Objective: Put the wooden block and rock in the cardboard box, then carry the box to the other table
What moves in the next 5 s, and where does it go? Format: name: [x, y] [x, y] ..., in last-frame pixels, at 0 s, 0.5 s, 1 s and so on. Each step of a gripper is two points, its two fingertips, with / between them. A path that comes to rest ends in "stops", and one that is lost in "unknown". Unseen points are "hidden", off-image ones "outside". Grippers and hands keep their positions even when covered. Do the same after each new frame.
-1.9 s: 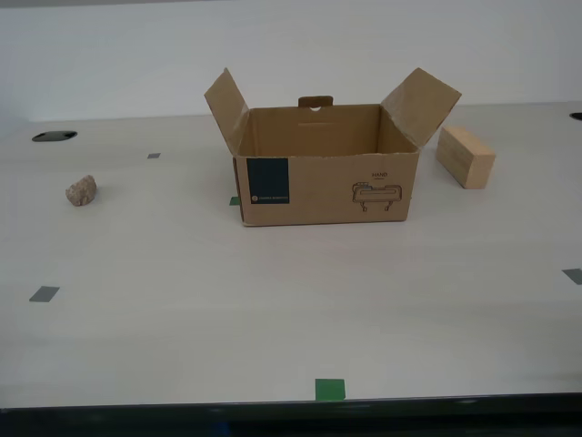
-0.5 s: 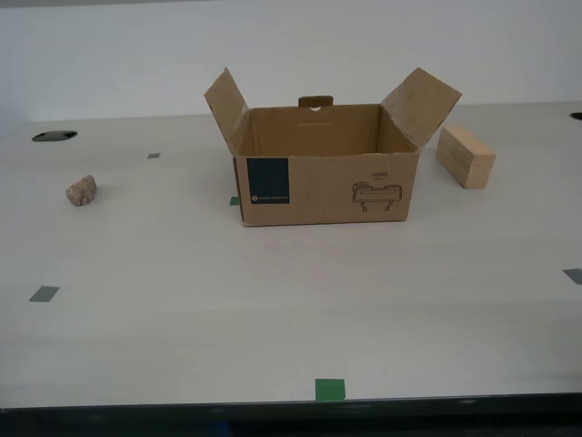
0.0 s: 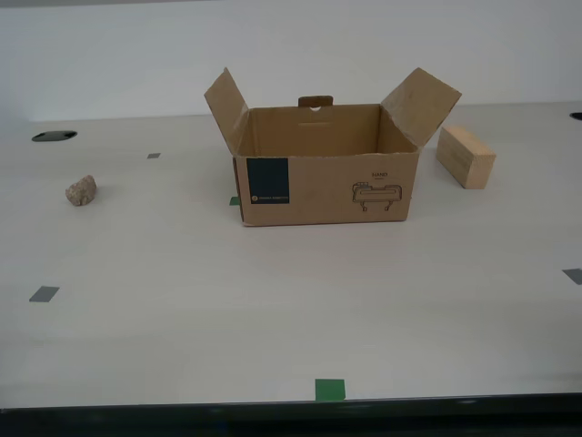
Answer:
left gripper: outside outside outside outside outside outside outside [0, 73]/[47, 75] [10, 134]/[72, 136] [32, 165]/[88, 166] [49, 189]/[101, 188]
right gripper: outside outside [478, 30]/[529, 34] [473, 59]/[522, 63] [467, 84]/[514, 87] [463, 118]/[508, 121] [454, 148]/[498, 152] stops

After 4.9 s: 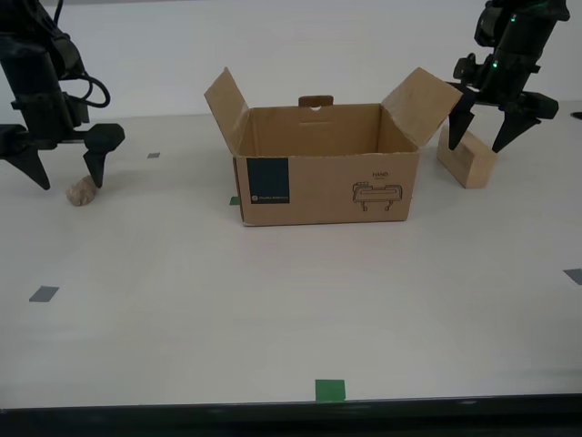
small brown rock: [81, 190] [81, 190] [81, 190] [81, 190] [81, 190] [81, 190] [81, 190] [82, 190] [83, 190] [83, 180] [81, 139]
wooden block: [466, 157] [466, 157] [466, 157] [466, 157] [466, 157] [466, 157] [467, 157] [468, 157] [469, 157] [473, 139] hidden
left gripper: [47, 188]/[99, 188] [54, 191]/[105, 190] [61, 193]/[110, 193] [64, 195]/[113, 194] [63, 195]/[113, 195] [63, 196]/[113, 196] [65, 196]/[111, 196] [70, 194]/[103, 195] [74, 192]/[96, 196] [73, 181]/[96, 185] [71, 140]/[95, 143]
right gripper: [452, 149]/[494, 152] [452, 150]/[493, 152] [453, 150]/[492, 151] [451, 149]/[493, 152] [450, 161]/[492, 163] [451, 168]/[491, 168] [454, 169]/[489, 166] [457, 168]/[486, 162] [457, 168]/[486, 162] [461, 152]/[491, 145] outside

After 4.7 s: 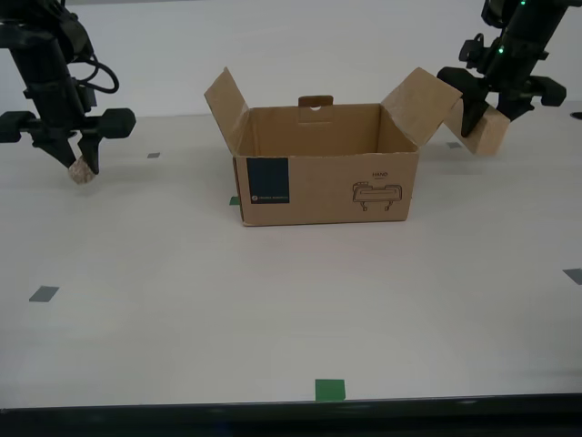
small brown rock: [83, 169] [80, 113] [77, 57] [75, 1] hidden hidden hidden hidden hidden hidden [279, 48]
wooden block: [476, 124] hidden hidden hidden hidden hidden hidden hidden hidden [421, 5] [403, 34]
left gripper: [73, 170]/[96, 174] [70, 114]/[93, 116] [67, 58]/[90, 59] [65, 1]/[86, 1] outside outside outside outside outside outside [271, 49]/[298, 49]
right gripper: [464, 137]/[495, 129] outside outside outside outside outside outside outside outside [404, 8]/[438, 8] [383, 48]/[420, 51]

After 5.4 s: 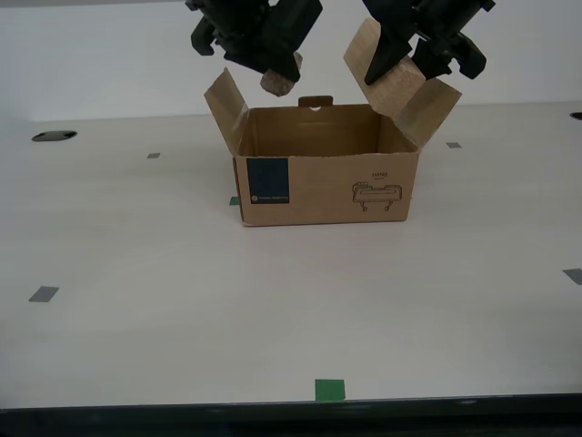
wooden block: [385, 67] [383, 65] [381, 65] [380, 65] [380, 65] [372, 124] [368, 167] stops
left gripper: [274, 76]/[298, 81] [274, 83]/[298, 87] [275, 86]/[298, 90] [275, 86]/[298, 90] [275, 86]/[298, 90] [274, 87]/[304, 88] [265, 67]/[303, 61] [251, 34]/[296, 19] outside outside [168, 1]/[221, 0]

